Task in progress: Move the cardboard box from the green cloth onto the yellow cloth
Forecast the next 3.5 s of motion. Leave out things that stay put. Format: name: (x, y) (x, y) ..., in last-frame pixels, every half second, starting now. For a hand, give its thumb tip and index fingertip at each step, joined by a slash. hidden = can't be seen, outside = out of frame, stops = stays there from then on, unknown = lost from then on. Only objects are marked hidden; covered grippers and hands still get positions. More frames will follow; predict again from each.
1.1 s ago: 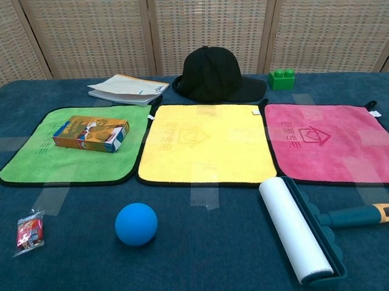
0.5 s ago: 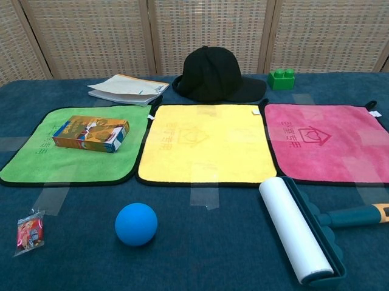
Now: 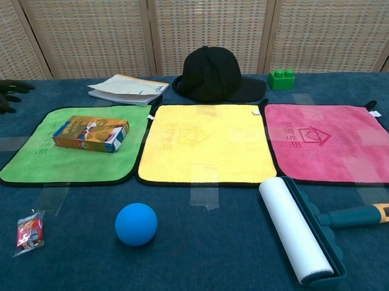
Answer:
orange and blue cardboard box: (91, 133) (91, 133) (105, 134) (141, 138) (174, 146) (185, 149) stops
black five-fingered robot hand: (11, 86)/(35, 87) (36, 99)/(59, 99) (63, 103)/(85, 103) (104, 101)/(124, 102) (144, 101)/(162, 103) (157, 88)/(174, 89) (142, 61)/(161, 59) outside

